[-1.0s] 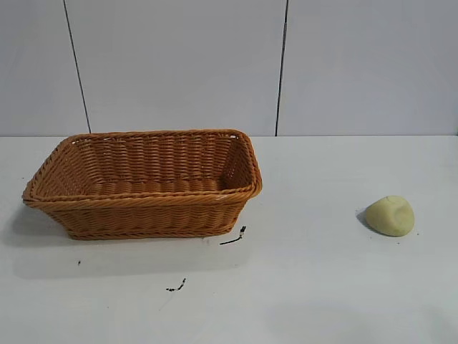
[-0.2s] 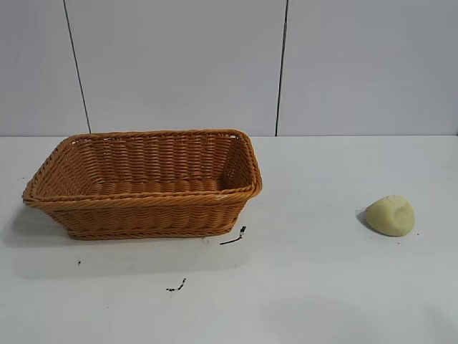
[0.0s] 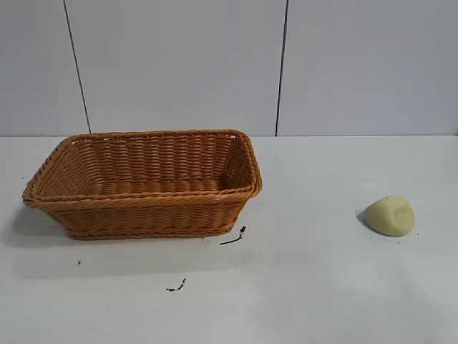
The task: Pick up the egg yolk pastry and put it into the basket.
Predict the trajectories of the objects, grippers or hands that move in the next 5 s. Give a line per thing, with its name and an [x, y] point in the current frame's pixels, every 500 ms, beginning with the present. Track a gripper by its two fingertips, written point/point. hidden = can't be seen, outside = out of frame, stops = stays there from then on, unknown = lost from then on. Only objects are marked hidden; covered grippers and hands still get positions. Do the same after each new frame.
pale yellow egg yolk pastry: [390, 216] [390, 216] [390, 216] [390, 216] [390, 216] [392, 212] [394, 209] [400, 155] [352, 99] [286, 66] [175, 120]
black robot gripper: outside outside [398, 155]/[457, 151] [377, 193]/[446, 188] [364, 214]/[430, 211] [373, 214]/[422, 208] [383, 214]/[414, 206] [393, 164]/[415, 153] [344, 107]/[367, 94] [277, 74]/[299, 60] [170, 130]/[188, 115]

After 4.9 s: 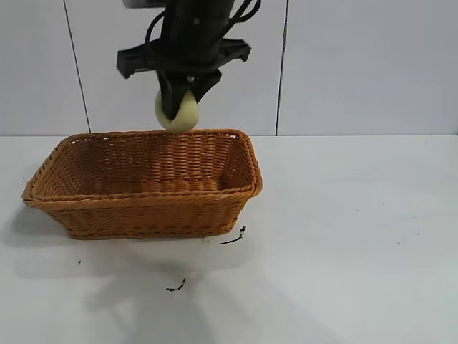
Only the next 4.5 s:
pale yellow egg yolk pastry: [177, 110] [169, 176] [164, 188] stops
black robot gripper: [171, 120]/[190, 105] [162, 185]/[179, 170] [135, 172]/[197, 152] [181, 132]/[245, 118] [265, 116]/[328, 109] [349, 100]/[412, 101] [381, 75]/[454, 78] outside outside outside

